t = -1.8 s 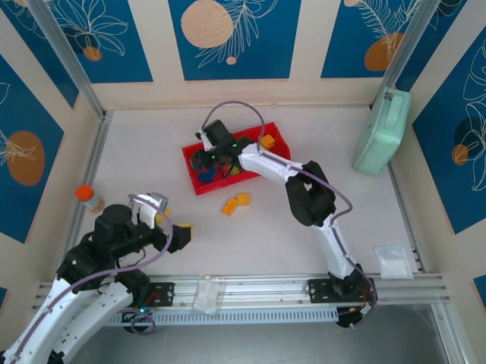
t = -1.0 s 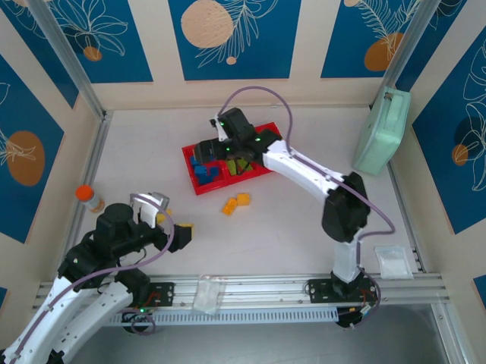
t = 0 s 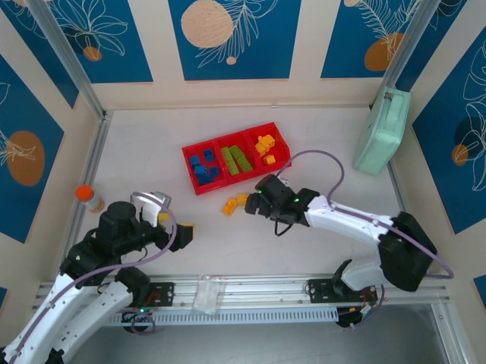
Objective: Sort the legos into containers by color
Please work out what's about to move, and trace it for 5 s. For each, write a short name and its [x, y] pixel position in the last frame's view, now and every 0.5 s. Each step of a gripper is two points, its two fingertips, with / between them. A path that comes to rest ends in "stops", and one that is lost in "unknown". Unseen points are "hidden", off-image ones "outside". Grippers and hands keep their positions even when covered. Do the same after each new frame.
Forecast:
square orange lego brick: [243, 199] hidden hidden hidden hidden [259, 150] [258, 147] [257, 143] stops
robot's right gripper: [253, 206]/[278, 212] [236, 201]/[258, 206] [237, 197]/[251, 199] [239, 196]/[252, 196] [244, 192]/[253, 192] [263, 150]/[272, 151] [266, 133]/[274, 134] [258, 131]/[273, 131] [266, 131]/[282, 131] [272, 128]/[286, 125] [275, 137]/[282, 135]

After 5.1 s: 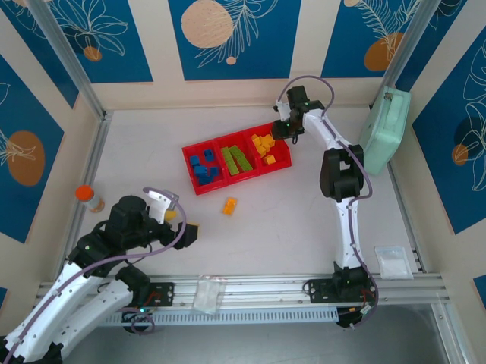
red three-compartment tray: [237, 158] [241, 162] [245, 174] stops
square orange lego brick: [257, 140] [261, 145] [271, 165] stops
robot's left gripper: [177, 214]/[199, 226] [177, 214]/[199, 226] [177, 214]/[199, 226] [176, 213]/[198, 226] [178, 216]/[202, 221] [202, 212]/[225, 219] [214, 206]/[235, 212] [222, 204]/[238, 208] [225, 207]/[236, 209] [220, 214]/[227, 215] [224, 215]/[232, 216]
robot's right gripper: [275, 137]/[282, 135] [283, 144]/[286, 144] [294, 168]/[296, 168] [289, 170]/[310, 174] [304, 177]/[326, 186] [302, 188]/[324, 195] [309, 189]/[330, 197] stops

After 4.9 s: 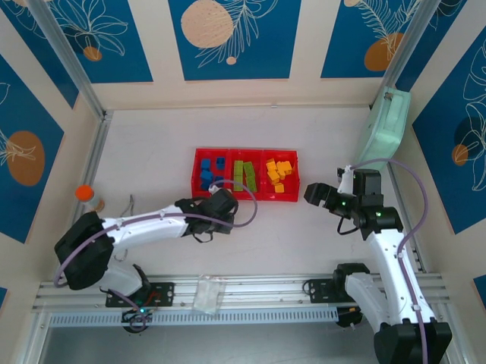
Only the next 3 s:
robot's left gripper: [220, 220]/[228, 221] [257, 177]/[265, 179] [279, 176]/[290, 178] [255, 177]/[279, 185] [162, 186]/[190, 193] [131, 198]/[160, 198] [137, 177]/[163, 177]
robot's right gripper: [308, 192]/[328, 200] [318, 192]/[340, 200] [321, 192]/[343, 201] [317, 191]/[340, 201] [316, 193]/[341, 197] [305, 177]/[329, 176] [307, 170]/[331, 169]

